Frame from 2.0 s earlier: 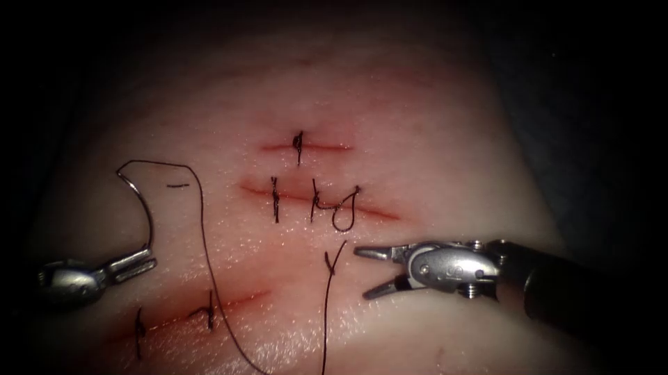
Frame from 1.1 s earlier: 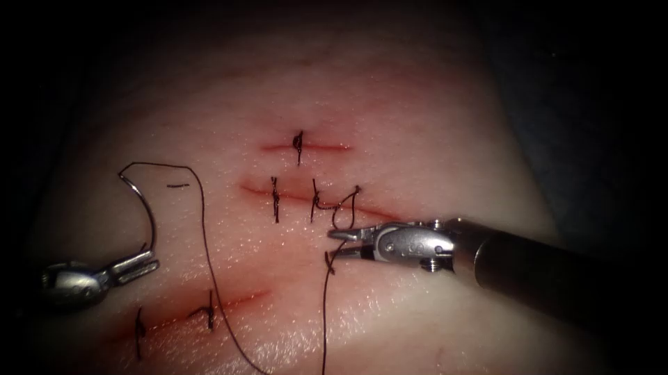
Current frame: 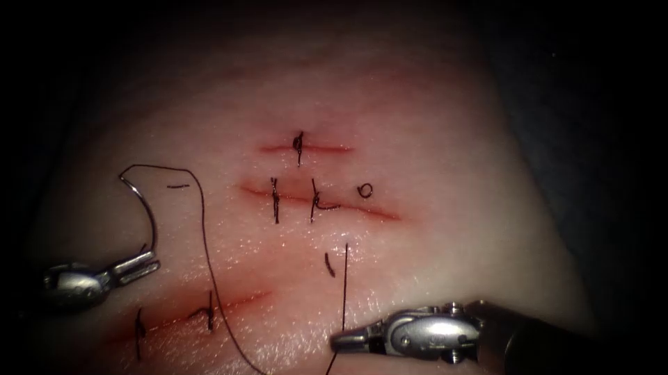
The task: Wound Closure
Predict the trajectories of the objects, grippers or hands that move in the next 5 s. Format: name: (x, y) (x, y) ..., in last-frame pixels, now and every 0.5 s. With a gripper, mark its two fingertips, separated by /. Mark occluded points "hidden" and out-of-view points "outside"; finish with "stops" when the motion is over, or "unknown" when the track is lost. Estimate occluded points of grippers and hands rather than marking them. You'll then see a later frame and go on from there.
black suture thread: (250, 281) (247, 279) (243, 273) stops
right gripper: (332, 340)/(333, 346) (352, 304)/(364, 350) (414, 181)/(413, 225) (369, 171)/(367, 210) (355, 170)/(349, 204) (353, 178)/(351, 197) (355, 167)/(354, 173) (362, 158)/(361, 173) (375, 162)/(373, 190) (383, 163)/(380, 202) (375, 158)/(373, 190)

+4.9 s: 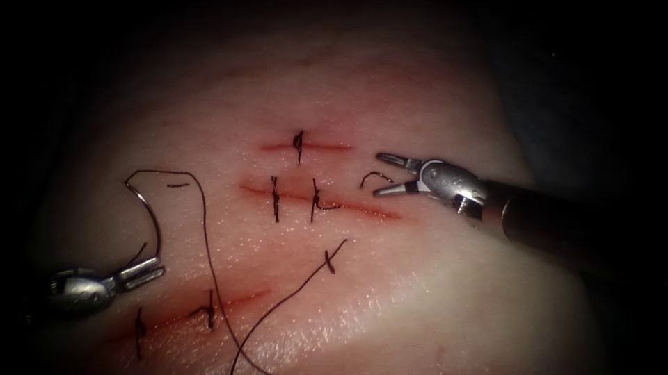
curved suture needle: (153, 216) (152, 216) (155, 214) (157, 214) (164, 191) (169, 104) (149, 108) (138, 160) (132, 192) stops
black suture thread: (239, 272) (239, 272) (240, 269) (241, 267) (243, 262) (244, 251) stops
left gripper: (159, 261)/(164, 271) (157, 261)/(162, 271) (161, 260)/(166, 270) (163, 259)/(169, 269) (169, 232)/(173, 244) (179, 133)/(184, 144) (162, 98)/(193, 147) (156, 179)/(175, 250) (170, 255)/(174, 327) (215, 321)/(199, 367) (231, 350)/(212, 374)
right gripper: (376, 155)/(374, 194) (372, 168)/(371, 174) (374, 147)/(373, 153) (376, 132)/(375, 139) (384, 110)/(380, 154) (472, 115)/(464, 160) (468, 131)/(463, 175) (459, 143)/(454, 187) (452, 152)/(446, 195) (448, 156)/(441, 199) (444, 161)/(438, 203)

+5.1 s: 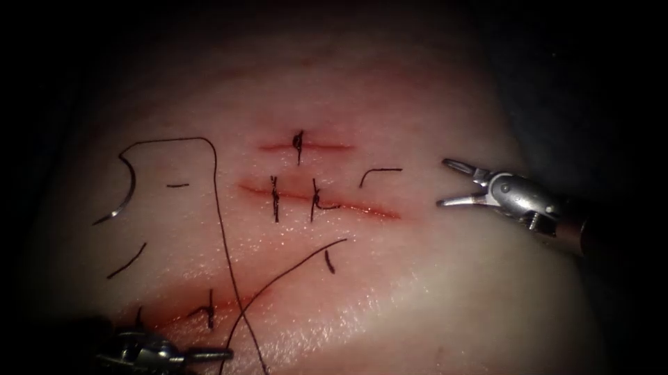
black suture thread: (243, 254) (243, 254) (248, 247) (256, 240) (261, 235) (264, 233) (267, 231) (269, 229) (269, 231) (268, 231) (262, 227)
left gripper: (233, 354)/(214, 374) (240, 364)/(238, 371) (258, 290)/(257, 296) (293, 263)/(291, 271) (302, 253)/(301, 266) (298, 255)/(301, 290) (294, 256)/(301, 313) (295, 262)/(305, 336) (315, 286)/(323, 356) (333, 315)/(335, 356) (296, 306)/(297, 315)
right gripper: (444, 161)/(437, 203) (438, 165)/(433, 207) (402, 181)/(399, 225) (335, 190)/(336, 235) (297, 185)/(299, 228) (305, 182)/(305, 213) (312, 180)/(312, 198) (318, 179)/(317, 186) (316, 182)/(315, 190) (315, 185)/(315, 194) (325, 195)/(324, 211)

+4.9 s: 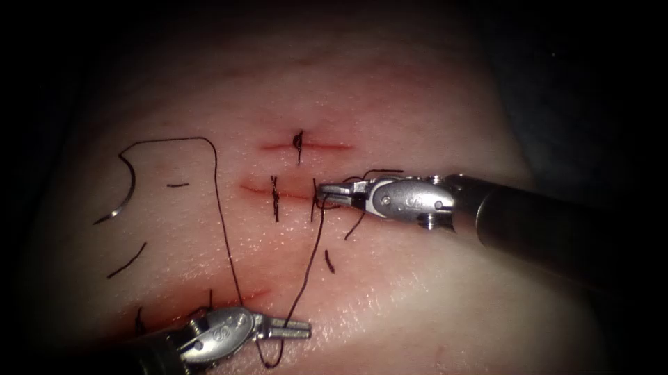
black suture thread: (264, 231) (253, 208) (255, 197) (257, 185) (263, 187) (269, 184) (275, 185) (279, 186) (282, 195) (274, 198) (270, 195)
left gripper: (310, 325)/(310, 334) (242, 231)/(244, 240) (240, 196)/(242, 205) (238, 160)/(240, 170) (283, 146)/(285, 154) (327, 138)/(329, 146) (338, 154)/(340, 161) (352, 184)/(354, 192) (347, 230)/(349, 239) (327, 205)/(330, 211) (308, 157)/(310, 166)
right gripper: (318, 189)/(317, 197) (353, 219)/(351, 270) (328, 173)/(327, 203) (303, 128)/(303, 136) (294, 147)/(293, 156) (281, 170)/(280, 179) (274, 144)/(278, 170) (283, 108)/(280, 155) (318, 110)/(301, 153) (309, 168)/(303, 208) (314, 193)/(306, 236)

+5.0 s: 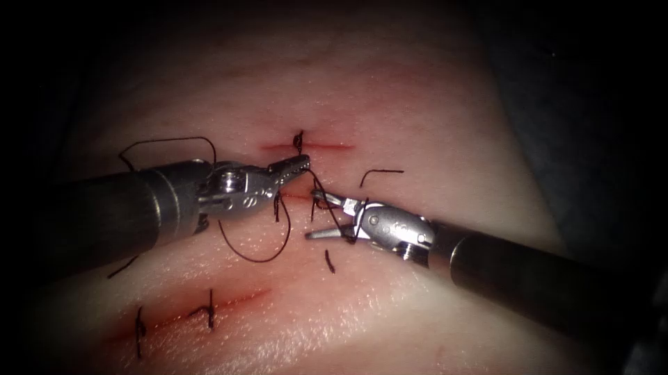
black suture thread: (270, 195) (274, 197) (276, 197) (279, 196) (284, 197) (289, 197) (290, 196) (290, 194) (289, 191) (283, 176) (278, 157)
left gripper: (308, 157)/(310, 166) (329, 152)/(330, 160) (334, 177)/(334, 184) (340, 207)/(341, 213) (355, 216)/(356, 222) (376, 213)/(377, 220) (384, 211)/(385, 218) (387, 209)/(388, 217) (381, 195)/(382, 203) (367, 124)/(367, 132) (352, 54)/(352, 62)
right gripper: (314, 193)/(306, 236) (302, 231)/(307, 275) (312, 220)/(318, 265) (332, 192)/(328, 235) (361, 183)/(343, 217) (383, 181)/(365, 206) (389, 175)/(371, 198) (384, 160)/(367, 179) (374, 177)/(369, 182) (362, 201)/(356, 207) (352, 223)/(346, 229)

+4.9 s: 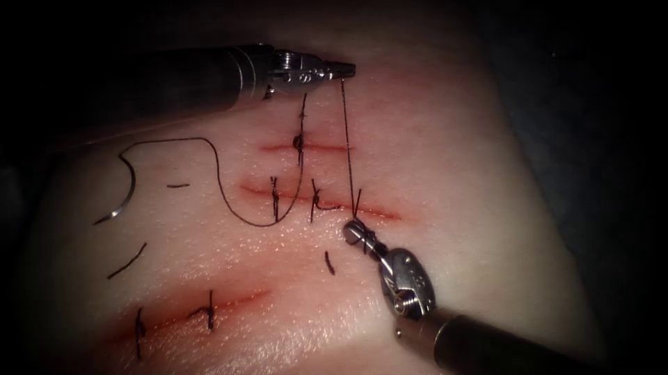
black suture thread: (278, 165) (282, 128) (284, 118) (288, 107) (289, 100) (290, 104) (298, 122) (295, 136) (292, 150) (292, 154) (291, 157)
left gripper: (355, 67)/(355, 75) (340, 2)/(340, 10) outside outside outside outside outside outside (313, 122)/(313, 130) (332, 154)/(333, 161) (349, 180)/(350, 187)
right gripper: (352, 221)/(345, 227) (354, 231)/(348, 237) (353, 233)/(347, 239) (355, 240)/(349, 246) (358, 245)/(352, 251) (358, 252)/(347, 263) (358, 250)/(334, 279) (356, 231)/(342, 250) (354, 213)/(351, 220) (347, 181)/(344, 189) (339, 161)/(337, 168)

